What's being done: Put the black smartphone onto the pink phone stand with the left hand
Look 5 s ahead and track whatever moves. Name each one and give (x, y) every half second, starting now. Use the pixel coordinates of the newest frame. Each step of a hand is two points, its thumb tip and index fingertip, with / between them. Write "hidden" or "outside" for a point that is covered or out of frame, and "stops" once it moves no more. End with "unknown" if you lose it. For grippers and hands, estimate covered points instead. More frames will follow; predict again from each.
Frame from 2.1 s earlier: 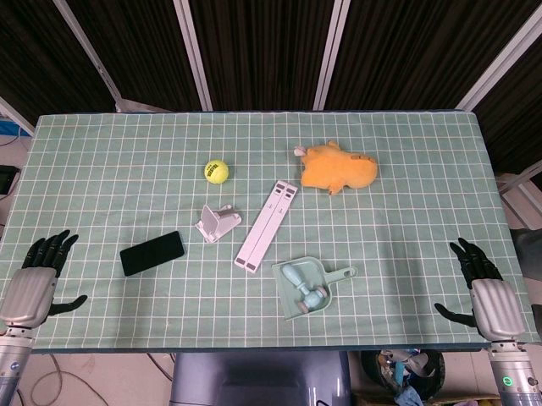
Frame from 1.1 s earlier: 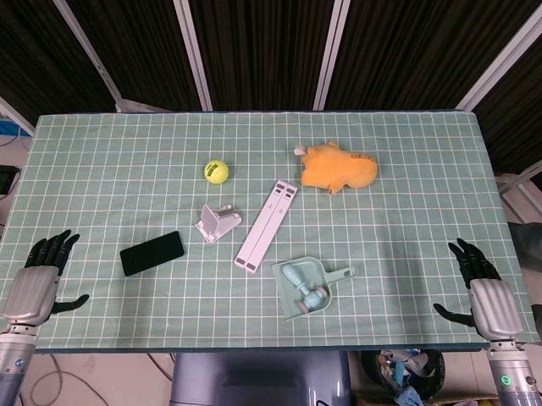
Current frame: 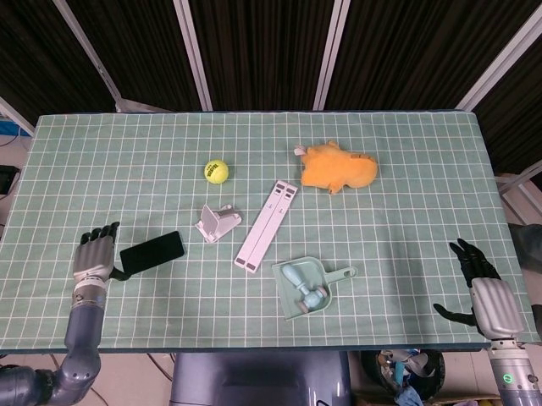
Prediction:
left robot hand: (128, 275)/(119, 222) (141, 272)/(131, 221) (150, 271)/(140, 223) (152, 270)/(145, 227) (155, 269)/(149, 229) (156, 269)/(151, 230) (158, 269)/(152, 231) (158, 269)/(152, 231) (158, 269)/(152, 231) (158, 269)/(152, 233) (159, 262)/(154, 228)

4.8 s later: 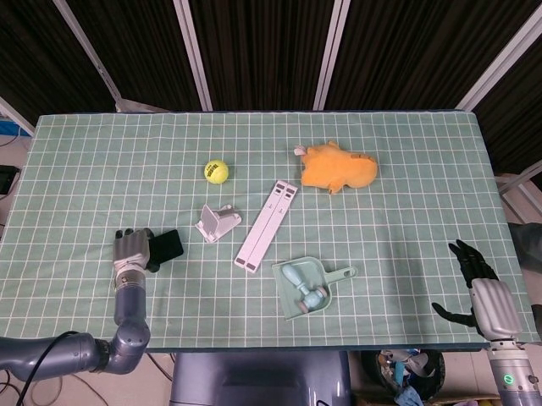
black smartphone: (151, 251) (157, 239) (175, 220) (196, 209) (205, 211) (207, 208) (204, 211) (205, 212) (207, 213) (208, 215) (210, 217)
left robot hand: (157, 268)/(152, 233) (162, 255)/(157, 222) (178, 237)/(172, 203) (200, 231)/(193, 197) (209, 233)/(202, 198) (212, 231)/(203, 196) (209, 233)/(200, 199) (209, 233)/(201, 200) stops

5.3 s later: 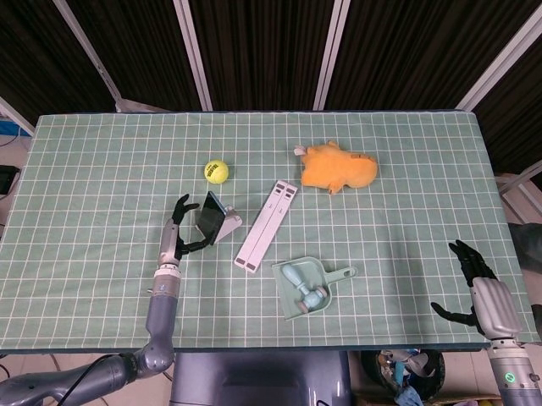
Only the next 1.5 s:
left robot hand: (210, 238)/(199, 205) (216, 237)/(194, 199) (168, 248)/(146, 200) (107, 279)/(95, 224)

